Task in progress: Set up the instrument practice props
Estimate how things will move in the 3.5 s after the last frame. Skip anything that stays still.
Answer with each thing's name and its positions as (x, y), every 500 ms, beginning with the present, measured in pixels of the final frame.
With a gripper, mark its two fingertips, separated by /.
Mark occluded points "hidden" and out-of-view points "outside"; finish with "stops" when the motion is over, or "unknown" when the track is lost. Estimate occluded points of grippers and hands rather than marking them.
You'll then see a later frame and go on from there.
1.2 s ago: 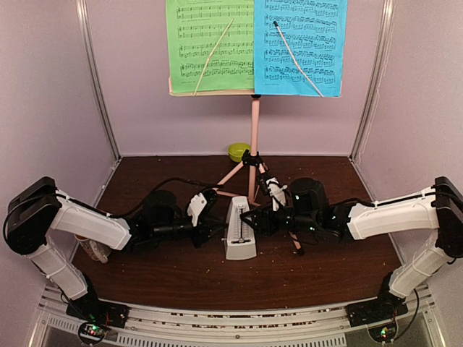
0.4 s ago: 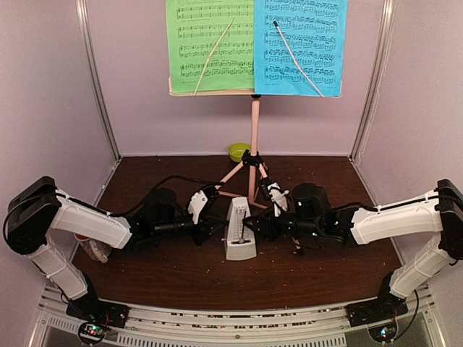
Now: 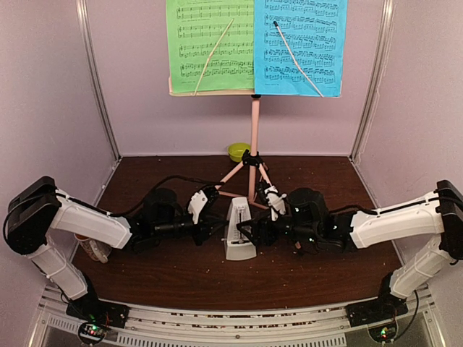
left gripper: (227, 224)/(226, 220) (227, 223)/(226, 220) (218, 215)/(216, 211) (196, 196)/(193, 193) (169, 167)/(166, 165) (155, 158)/(152, 155) (146, 166)/(141, 162) (145, 171)/(139, 166)
right gripper: (237, 226)/(239, 223) (242, 218)/(245, 215) (268, 216)/(271, 213) (292, 195)/(296, 193) (314, 162)/(318, 159) (328, 157)/(333, 155) (332, 170)/(337, 167) (331, 176)/(337, 174)

